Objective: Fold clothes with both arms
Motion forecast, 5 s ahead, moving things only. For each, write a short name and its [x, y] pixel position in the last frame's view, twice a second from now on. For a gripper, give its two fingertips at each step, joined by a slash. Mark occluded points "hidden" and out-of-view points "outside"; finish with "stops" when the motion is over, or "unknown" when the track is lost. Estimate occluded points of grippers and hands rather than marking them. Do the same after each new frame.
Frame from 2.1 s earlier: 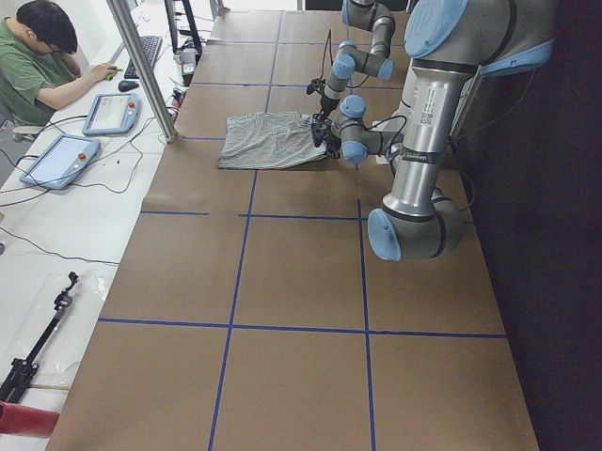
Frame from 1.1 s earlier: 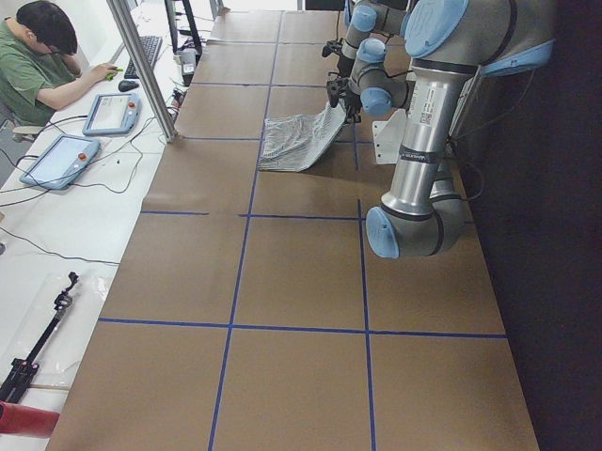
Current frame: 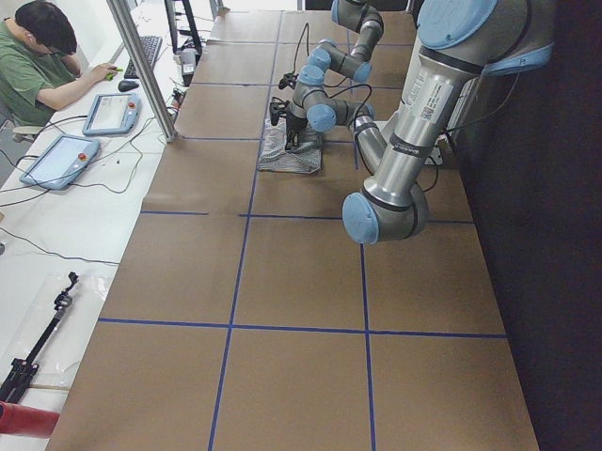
robot's left gripper: [290, 149]/[290, 148] [276, 158]/[276, 157] [273, 163]/[273, 162] [263, 164]/[265, 154] [257, 171]/[261, 153] stops
robot's right gripper: [293, 123]/[294, 123] [279, 122]/[280, 121] [277, 122]/[277, 121] [272, 127]/[277, 118] [284, 136]/[285, 121] [289, 140]/[287, 124] [291, 142]/[289, 126] [290, 142]/[288, 126] [279, 140]/[278, 123] [255, 130]/[256, 113] [241, 121]/[242, 104]

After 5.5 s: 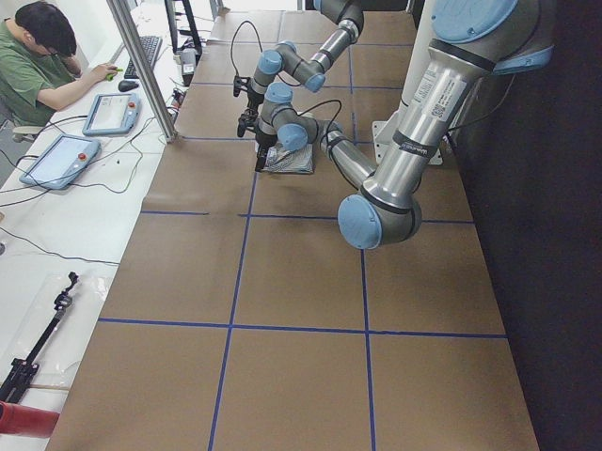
robot's left gripper: [259, 171]/[262, 154] [273, 170]/[275, 153] [274, 171]/[275, 156] [267, 179]/[267, 164] [242, 190]/[245, 175] [236, 182]/[240, 166] [236, 177]/[240, 160] stops
robot's right gripper: [250, 125]/[250, 110] [256, 122]/[255, 107] [256, 121]/[255, 106] [257, 121]/[256, 106] [257, 121]/[257, 106] [259, 124]/[259, 110] [270, 135]/[271, 123] [270, 132]/[270, 130] [260, 123]/[260, 123] [257, 124]/[258, 118] [250, 104]/[251, 92]

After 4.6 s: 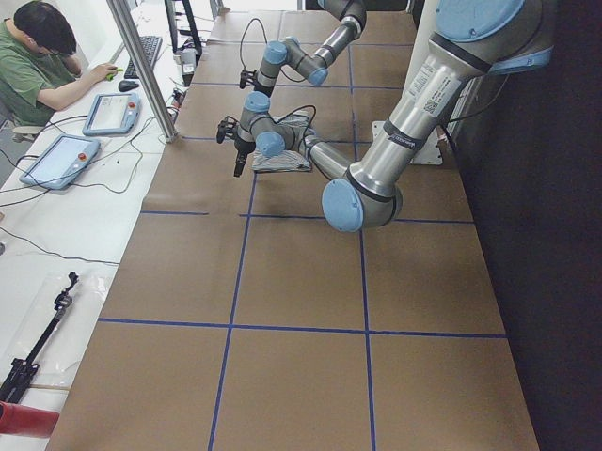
robot's left gripper: [237, 176]/[241, 159] [235, 178]/[243, 161] [217, 210]/[232, 193] [217, 275]/[234, 250] [232, 336]/[242, 302] [257, 347]/[263, 311] [261, 349]/[267, 313] [262, 347]/[268, 312] [259, 340]/[266, 305] [257, 334]/[263, 300] [255, 333]/[263, 298]
robot's right gripper: [254, 121]/[256, 113] [251, 92]/[251, 79] [262, 42]/[257, 31] [288, 19]/[285, 9] [304, 18]/[304, 10] [306, 12]/[307, 4] stops

